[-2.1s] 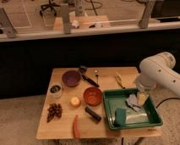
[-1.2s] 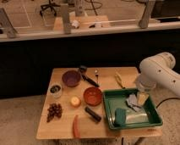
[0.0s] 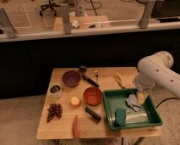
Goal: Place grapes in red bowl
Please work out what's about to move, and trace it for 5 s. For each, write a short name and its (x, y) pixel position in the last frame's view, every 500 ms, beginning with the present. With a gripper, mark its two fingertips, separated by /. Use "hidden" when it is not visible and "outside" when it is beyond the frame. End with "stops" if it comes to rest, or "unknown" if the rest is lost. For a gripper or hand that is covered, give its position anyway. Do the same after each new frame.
robot's right gripper: (138, 104)/(132, 84) (123, 89)/(110, 73) (113, 86)/(96, 74) (113, 85)/(96, 74) (103, 82)/(83, 75) (92, 83)/(71, 80) (85, 86)/(65, 85) (81, 90)/(61, 90) (78, 94)/(59, 90) (77, 94)/(59, 89) (73, 93)/(54, 89)

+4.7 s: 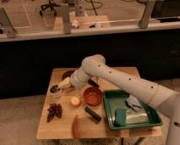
robot's right gripper: (77, 94)/(58, 89) (69, 93)/(51, 90) (66, 95)/(48, 93) (65, 98)/(47, 97) (64, 100)/(47, 100) (64, 102)/(47, 103) (64, 103)/(47, 104) (63, 105)/(47, 106) (59, 106)/(50, 108) (56, 107)/(55, 107) (56, 102)/(55, 102)

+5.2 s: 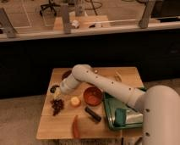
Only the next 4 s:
bunch of dark grapes: (57, 107) (60, 98) (69, 92) (78, 87) (84, 84) (89, 84) (93, 85) (93, 89) (91, 93)
robot's right gripper: (56, 99)/(55, 99) (61, 90)/(60, 90) (72, 82)/(71, 82) (81, 78)/(80, 77) (85, 77)/(84, 77) (90, 78)/(90, 77) (95, 78)/(94, 77) (95, 84)/(92, 82) (98, 90)/(87, 83)

